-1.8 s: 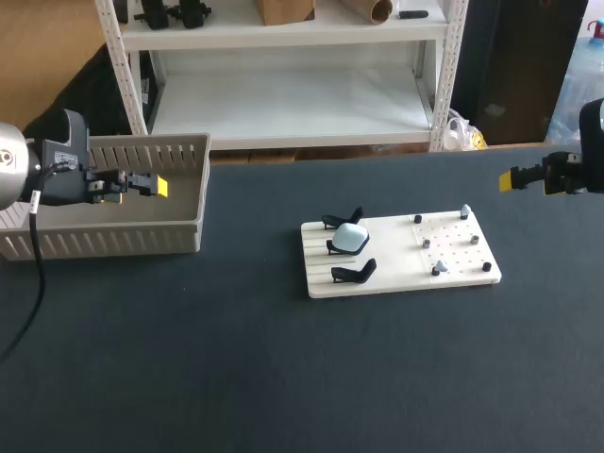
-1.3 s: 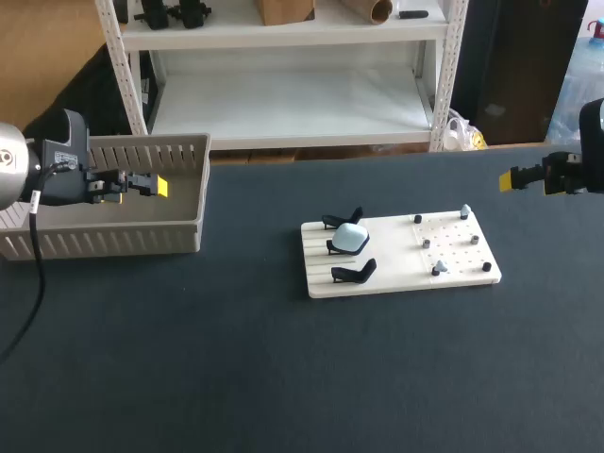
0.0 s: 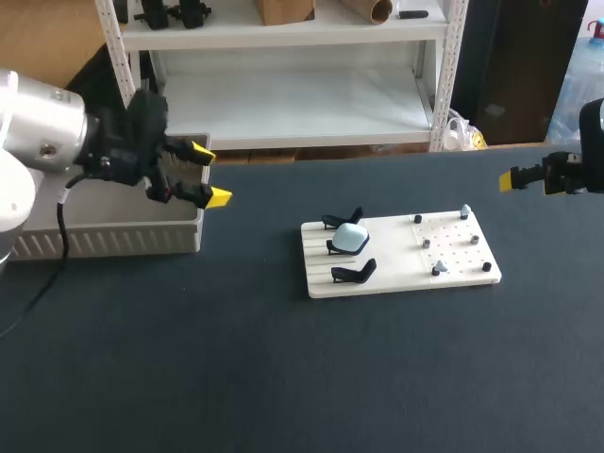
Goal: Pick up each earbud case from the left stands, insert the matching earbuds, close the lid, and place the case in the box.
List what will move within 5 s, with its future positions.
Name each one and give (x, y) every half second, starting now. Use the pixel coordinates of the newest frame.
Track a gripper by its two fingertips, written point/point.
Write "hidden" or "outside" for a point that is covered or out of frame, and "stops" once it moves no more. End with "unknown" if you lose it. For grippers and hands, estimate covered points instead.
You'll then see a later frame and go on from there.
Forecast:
light blue earbud case: (350, 237) (350, 237) (350, 237) (350, 237) (350, 237) (350, 237) (350, 237) (350, 236) (347, 224) (342, 206) (340, 205)
robot's left gripper: (212, 161)/(227, 197) (251, 181)/(252, 219) (291, 203)/(291, 238) (322, 216)/(321, 249) (334, 227)/(335, 251) (341, 229)/(342, 250) (346, 233)/(348, 250) (347, 237)/(348, 247) (344, 227)/(345, 236) (343, 203)/(344, 213) (339, 205)/(340, 215)

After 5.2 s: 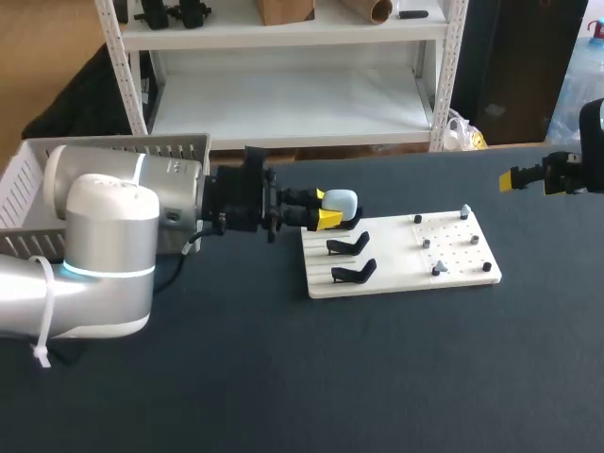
robot's right gripper: (504, 185)/(546, 189) (495, 192)/(536, 192) (456, 211)/(496, 201) (418, 228)/(459, 213) (391, 232)/(434, 217) (368, 228)/(412, 214) (358, 226)/(403, 213) (355, 222)/(399, 210) (354, 217)/(399, 206) (358, 190)/(403, 180) (431, 180)/(480, 164)

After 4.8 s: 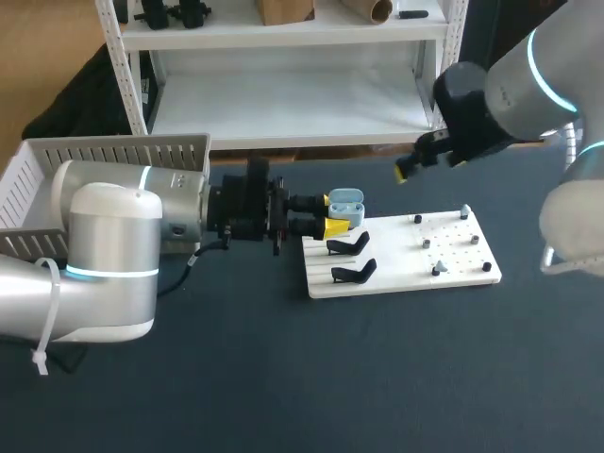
light blue earbud: (465, 210) (465, 210) (465, 210) (465, 210) hidden hidden hidden hidden hidden (463, 199) (444, 202)
robot's right gripper: (402, 176)/(449, 163) (452, 196)/(492, 177) (456, 210)/(481, 199) (456, 216)/(480, 206) (458, 214)/(479, 205) (461, 216)/(480, 208) (462, 216)/(477, 210) (464, 216)/(474, 212) (462, 212)/(470, 208) (462, 204)/(471, 200) (445, 199)/(456, 195)

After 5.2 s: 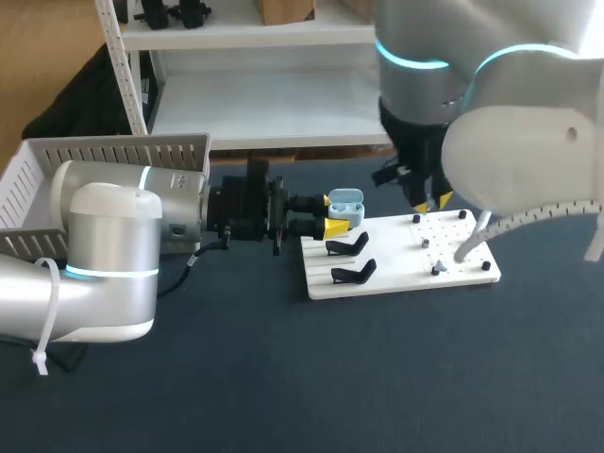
light blue earbud: (431, 204) (410, 205) (388, 206) (366, 207) (363, 201) (361, 195) (358, 194) (356, 197) (354, 200) (354, 203) (354, 206)
robot's right gripper: (426, 209)/(437, 204) (413, 221)/(424, 216) (375, 221)/(387, 220) (366, 208)/(378, 208) (362, 197)/(373, 199) (363, 196)/(374, 199) (355, 196)/(366, 199) (352, 199)/(362, 201) (353, 201)/(364, 203) (353, 203)/(364, 205) (344, 193)/(368, 198)

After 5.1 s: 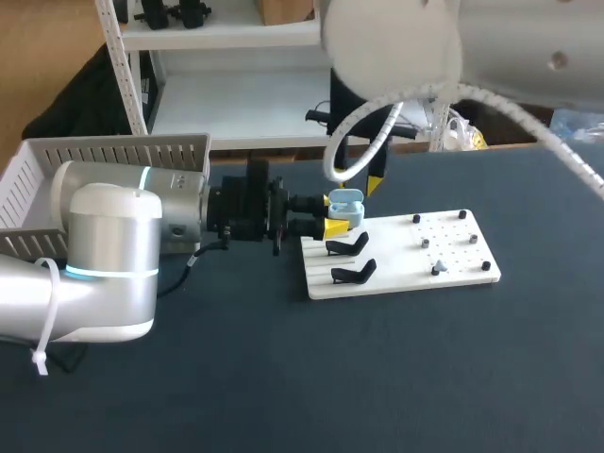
light blue earbud: (440, 266) (440, 266) (440, 266) (440, 266) (440, 266) (440, 266) (440, 266) (440, 267) (441, 255) (441, 226) (403, 205)
robot's right gripper: (348, 187)/(370, 191) (392, 202)/(418, 209) (426, 238)/(449, 247) (429, 256)/(449, 265) (440, 261)/(460, 269) (441, 263)/(459, 269) (434, 264)/(453, 270) (436, 266)/(450, 271) (437, 261)/(447, 264) (437, 225)/(447, 228) (402, 187)/(413, 187)

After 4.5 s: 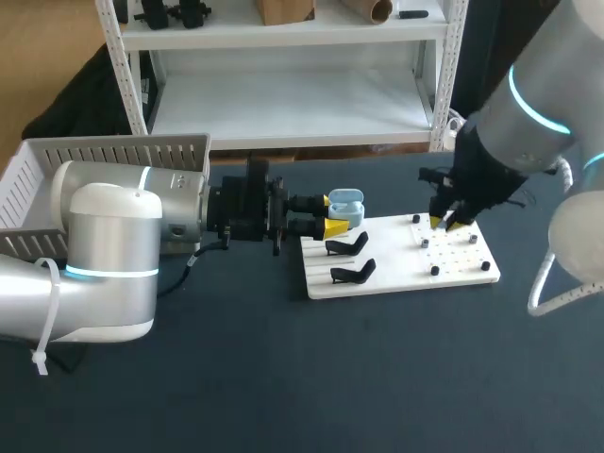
light blue earbud: (441, 226) (403, 205) (366, 185) (359, 187) (347, 193) (342, 195) (341, 198) stops
robot's right gripper: (437, 225)/(447, 228) (402, 187)/(413, 187) (362, 184)/(373, 184) (351, 179)/(361, 179) (341, 191)/(352, 190) (338, 195)/(348, 194) stops

